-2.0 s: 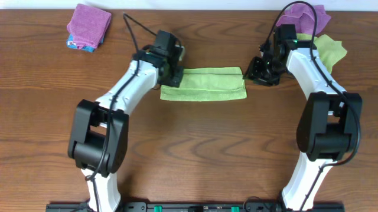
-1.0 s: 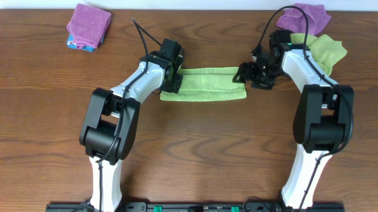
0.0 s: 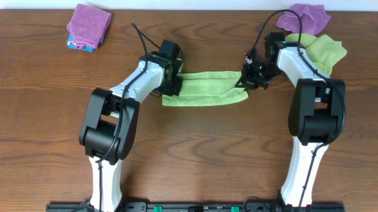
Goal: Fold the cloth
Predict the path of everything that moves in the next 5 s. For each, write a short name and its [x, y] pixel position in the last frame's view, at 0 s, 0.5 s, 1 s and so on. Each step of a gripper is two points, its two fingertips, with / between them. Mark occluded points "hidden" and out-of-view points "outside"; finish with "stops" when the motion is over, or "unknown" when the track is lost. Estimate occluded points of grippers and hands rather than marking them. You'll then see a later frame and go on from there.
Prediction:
green cloth: [204, 89] [216, 89] [211, 89] [202, 91] [193, 93] [188, 94] stops
robot's left gripper: [175, 92]/[176, 92] [180, 59]/[180, 59] [117, 51]/[118, 51] [107, 64]/[108, 64] [107, 67]/[109, 67] [107, 67]/[109, 67] [106, 66]/[109, 67] [99, 63]/[101, 63] [106, 64]/[107, 64] [106, 60]/[108, 60] [93, 60]/[95, 59]
robot's right gripper: [238, 86]/[238, 86] [254, 83]/[254, 83] [233, 82]/[233, 82] [206, 80]/[206, 80] [193, 83]/[193, 83] [187, 91]/[187, 91] [169, 98]/[180, 93] [160, 100]/[170, 95] [176, 94]/[186, 89] [172, 101]/[182, 94] [175, 102]/[184, 95]

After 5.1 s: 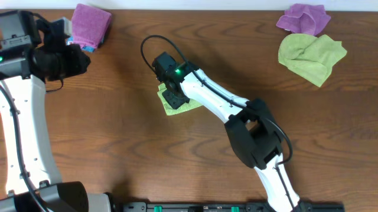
green cloth: [185, 94] [185, 94] [185, 94] [184, 93] [182, 93] [182, 93] [182, 93] [182, 93] [183, 93] [183, 94] [177, 89]
robot's left gripper: [89, 60]/[91, 59] [87, 60]/[90, 59] [86, 59]/[90, 59] [86, 59]/[90, 58] [86, 58]/[90, 58] [123, 89]/[132, 87] [147, 93]/[158, 91] [158, 102]/[167, 98] [165, 104]/[174, 100] [165, 104]/[174, 100] [170, 106]/[174, 104]
robot's right gripper: [175, 102]/[184, 96] [180, 100]/[180, 100] [177, 95]/[177, 95] [166, 97]/[166, 97] [159, 103]/[173, 92] [196, 72]/[214, 64] [202, 74]/[221, 67] [214, 75]/[214, 75] [209, 85]/[209, 85] [201, 88]/[201, 88] [193, 94]/[193, 94]

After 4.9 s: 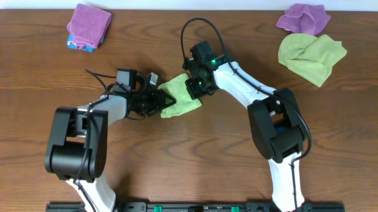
green cloth: [180, 95] [168, 63] [129, 19] [104, 13] [93, 21] [89, 26] [90, 27] [91, 28] stops
robot's left gripper: [169, 105]/[176, 102] [168, 100]/[168, 100] [124, 15]/[124, 15] [88, 16]/[88, 16] [92, 29]/[92, 28] [93, 38]/[94, 21] [83, 41]/[84, 23] [72, 51]/[75, 30] [63, 63]/[79, 47] [52, 69]/[85, 64] [78, 124]/[115, 127]
robot's right gripper: [193, 93]/[193, 93] [205, 86]/[205, 86] [207, 76]/[207, 76] [207, 78]/[207, 78] [209, 81]/[209, 81] [209, 81]/[209, 81] [209, 83]/[209, 83] [206, 84]/[206, 84] [205, 83]/[228, 75] [234, 71]/[268, 57] [263, 119]/[302, 104]

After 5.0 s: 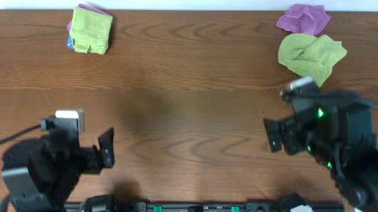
robot's left gripper: [78, 124]/[115, 127] [83, 136]/[119, 139] [78, 127]/[115, 130] [105, 117]/[135, 124] [101, 124]/[129, 124] stops
robot's right gripper: [263, 119]/[302, 104] [266, 132]/[304, 117] [266, 132]/[304, 117] [266, 132]/[303, 117] [265, 132]/[303, 117] [265, 132]/[303, 117] [265, 132]/[303, 117] [272, 134]/[311, 117] [283, 142]/[325, 132] [267, 139]/[302, 135] [266, 142]/[298, 140]

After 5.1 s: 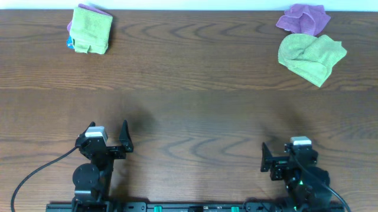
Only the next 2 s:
robot's right gripper: [264, 143]/[296, 141] [252, 151]/[281, 146] stops

